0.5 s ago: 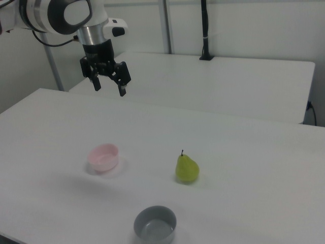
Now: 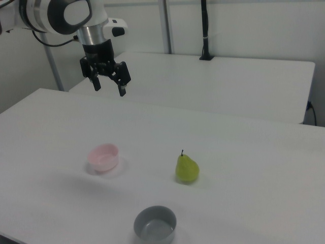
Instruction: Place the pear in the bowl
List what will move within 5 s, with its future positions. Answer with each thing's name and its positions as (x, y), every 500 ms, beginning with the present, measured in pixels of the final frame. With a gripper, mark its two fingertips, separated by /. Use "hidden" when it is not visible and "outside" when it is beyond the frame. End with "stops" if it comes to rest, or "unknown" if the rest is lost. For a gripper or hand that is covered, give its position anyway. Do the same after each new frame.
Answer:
green pear: (187, 169) (187, 169) (187, 169) (187, 169) (187, 169) (187, 169) (187, 169) (185, 166) (181, 159) (177, 153) (162, 137)
gripper: (123, 95)/(100, 90) (124, 94)/(100, 91) (136, 96)/(108, 96) (152, 104)/(124, 105) (177, 117)/(150, 118) (186, 136)/(162, 133) (192, 154)/(169, 151) (197, 167)/(174, 165) (196, 170)/(179, 169) (192, 164)/(174, 162) (170, 138)/(152, 137)

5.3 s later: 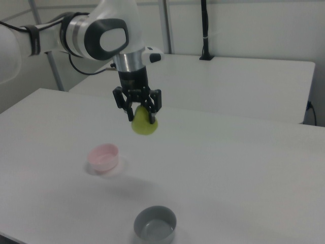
green pear: (144, 120) (123, 108) (106, 101) (104, 116) (101, 131) (101, 142) (103, 147) (104, 149) (104, 151) stops
gripper: (153, 123)/(134, 121) (136, 109)/(117, 108) (108, 101)/(90, 99) (102, 119)/(85, 116) (104, 132)/(88, 129) (108, 144)/(93, 142) (109, 151)/(94, 149) (110, 154)/(94, 152) (112, 151)/(92, 148) (111, 133)/(91, 130) (111, 113)/(90, 109)

